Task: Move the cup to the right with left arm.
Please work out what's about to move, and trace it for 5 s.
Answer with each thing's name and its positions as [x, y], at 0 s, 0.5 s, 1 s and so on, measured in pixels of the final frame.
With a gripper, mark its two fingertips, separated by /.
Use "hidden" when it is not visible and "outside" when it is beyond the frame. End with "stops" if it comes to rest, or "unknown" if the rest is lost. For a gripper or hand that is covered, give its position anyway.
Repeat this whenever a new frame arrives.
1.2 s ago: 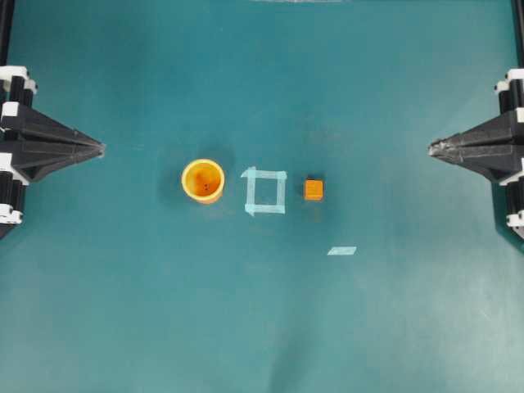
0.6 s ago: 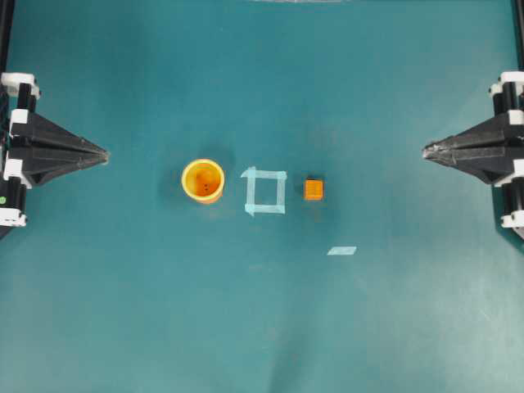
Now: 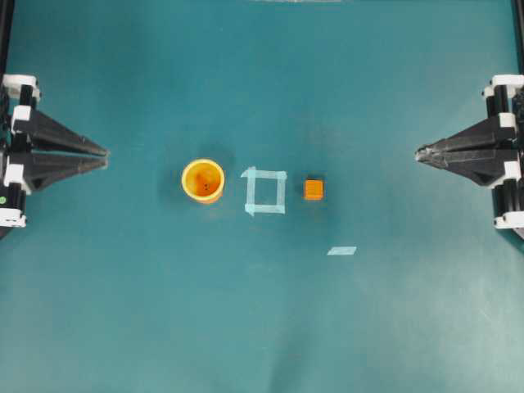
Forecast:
orange cup: [203, 181] [203, 181] [203, 181] [203, 181] [203, 181] [203, 181] [203, 181] [207, 179] [227, 173] [270, 169] [318, 167]
robot's left gripper: [101, 143]/[99, 161] [108, 134]/[104, 177] [160, 148]/[156, 202] [178, 144]/[179, 196] [175, 155]/[175, 205] [197, 159]/[195, 208] [214, 158]/[213, 208] [217, 160]/[217, 203] [236, 152]/[237, 196] [276, 151]/[276, 197] [328, 144]/[329, 192]

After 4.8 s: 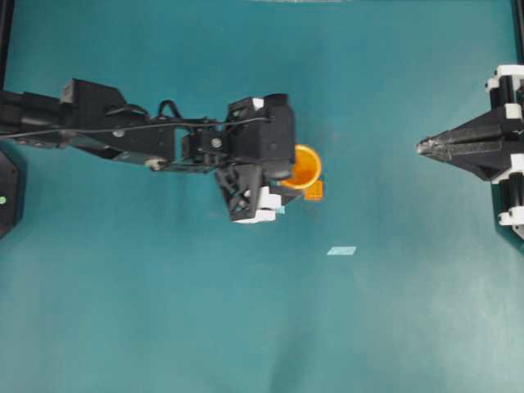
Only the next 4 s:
orange cup: [299, 168] [343, 165] [374, 166] [404, 167] [425, 174] [437, 174] [441, 172] [443, 172] [446, 172]
robot's left gripper: [308, 148]/[308, 194] [349, 144]/[350, 191] [387, 144]/[389, 191] [415, 144]/[417, 191] [439, 157]/[440, 203] [449, 157]/[450, 203] [454, 151]/[455, 197] [458, 152]/[458, 198] [460, 151]/[461, 198]
robot's right gripper: [426, 161]/[424, 141] [427, 159]/[425, 139] [432, 156]/[430, 136] [436, 154]/[434, 134] stops

